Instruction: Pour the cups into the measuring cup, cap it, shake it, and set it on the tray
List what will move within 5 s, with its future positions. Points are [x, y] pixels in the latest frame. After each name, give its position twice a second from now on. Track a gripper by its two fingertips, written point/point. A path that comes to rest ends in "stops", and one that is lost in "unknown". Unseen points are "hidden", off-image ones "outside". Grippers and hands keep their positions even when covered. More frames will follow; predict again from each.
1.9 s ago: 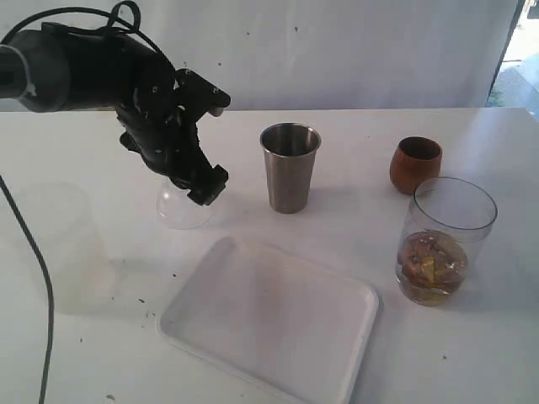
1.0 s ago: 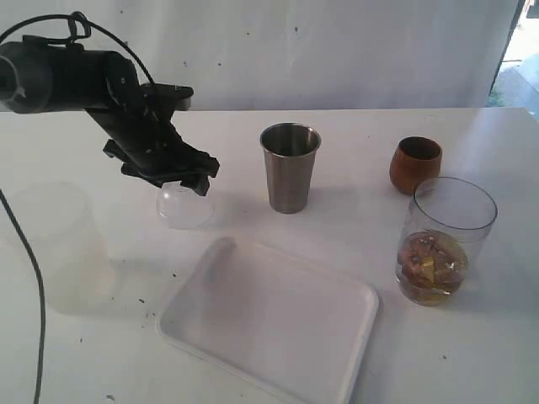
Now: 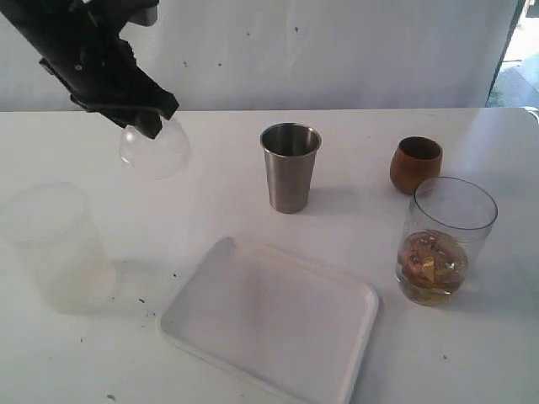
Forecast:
clear domed shaker lid: [154, 146] [283, 174] [398, 170] [444, 180] [455, 193] [456, 193] [459, 191] stops
robot's left gripper: [134, 121]/[162, 132] [259, 141]/[286, 162] [385, 124]/[420, 145] [435, 144]/[470, 168] [433, 158]/[466, 183] [435, 161]/[467, 185] [442, 153]/[474, 176] [434, 141]/[481, 176] [439, 110]/[442, 112] [389, 133]/[389, 133] [6, 115]/[6, 115]

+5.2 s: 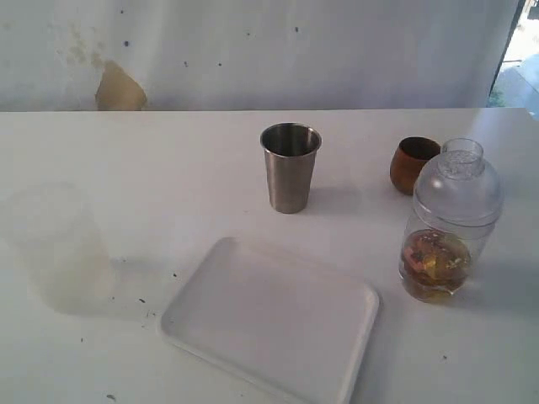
robot's right gripper: outside outside outside outside outside outside outside outside outside [491, 60]/outside [425, 155]/[491, 125]

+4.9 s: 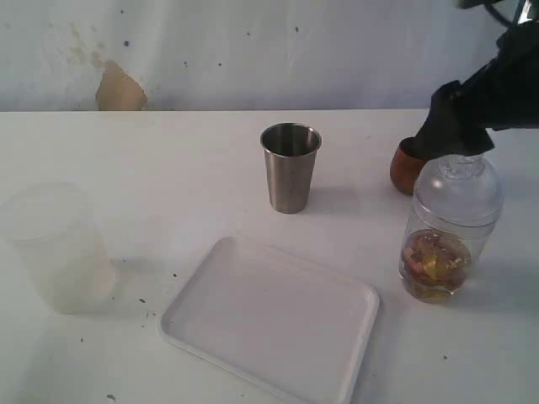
robot's right gripper: [420, 149]/[485, 122] [444, 161]/[511, 131] [463, 166]/[499, 150] [469, 175]/[499, 163] [466, 202]/[495, 189] [481, 143]/[488, 140] [459, 165]/[459, 165] [458, 148]/[458, 148] [439, 25]/[530, 9] [445, 205]/outside [419, 237]/[508, 223]

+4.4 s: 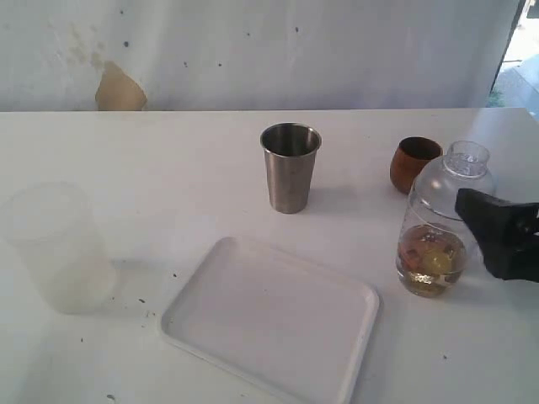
clear domed shaker lid: [454, 187] [454, 187] [454, 187] [454, 187] [454, 187] [454, 185] [422, 175] [370, 115] [343, 90] [252, 81] [141, 101]
clear measuring cup with amber contents: [441, 237] [441, 237] [441, 237] [441, 237] [441, 237] [440, 237] [409, 232] [371, 196] [343, 181] [267, 168] [176, 162]
robot's right gripper: [460, 198]/outside [422, 243]/[512, 229] [406, 242]/[489, 226] [392, 237]/[470, 221] [392, 232]/[470, 222] [400, 217]/[466, 211] [388, 218]/[452, 209] [342, 150]/[410, 129] [305, 161]/[375, 122] [224, 147]/[293, 105] [116, 171]/[171, 117]

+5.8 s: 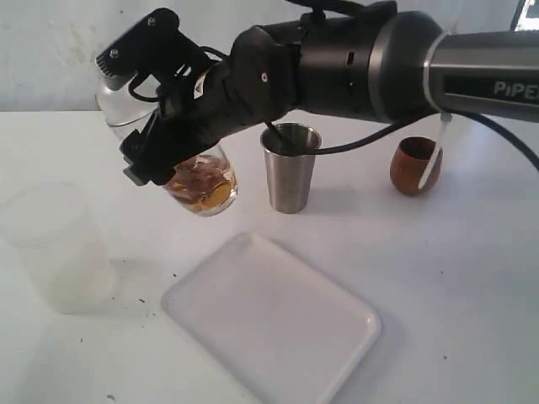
clear domed shaker lid: [131, 98] [119, 111] [106, 124] [94, 136] [86, 144] [84, 150] [81, 146] [80, 142] [84, 140] [89, 138] [91, 138]
clear measuring cup with amber contents: [175, 152] [172, 150] [168, 148] [164, 146] [157, 146] [154, 142] [149, 131] [140, 112] [140, 102] [142, 95] [144, 93]
robot's right gripper: [138, 158]/[185, 109] [172, 166]/[204, 108] [158, 167]/[172, 100] [142, 178]/[149, 110] [138, 177]/[134, 108] [141, 175]/[126, 110] [138, 161]/[117, 96] [137, 147]/[102, 86] [135, 137]/[92, 80] [144, 129]/[97, 74] [148, 126]/[100, 72]

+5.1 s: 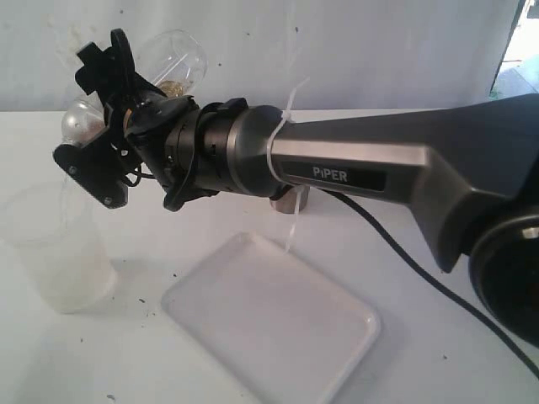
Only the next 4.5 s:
clear domed shaker lid: [92, 138] [90, 140] [85, 143] [82, 147] [78, 151] [75, 147] [76, 147] [69, 151] [67, 151] [64, 151]
clear measuring cup with amber contents: [144, 93] [142, 94] [136, 96] [127, 97] [118, 98] [116, 97] [114, 94] [107, 96] stops
robot's right gripper: [148, 126]/[100, 72] [144, 128]/[95, 75] [142, 129]/[93, 76] [135, 132]/[81, 83] [131, 134]/[71, 90] [119, 130]/[64, 79] [128, 128]/[65, 88] [125, 130]/[63, 89] [112, 136]/[47, 95] [122, 129]/[58, 88]

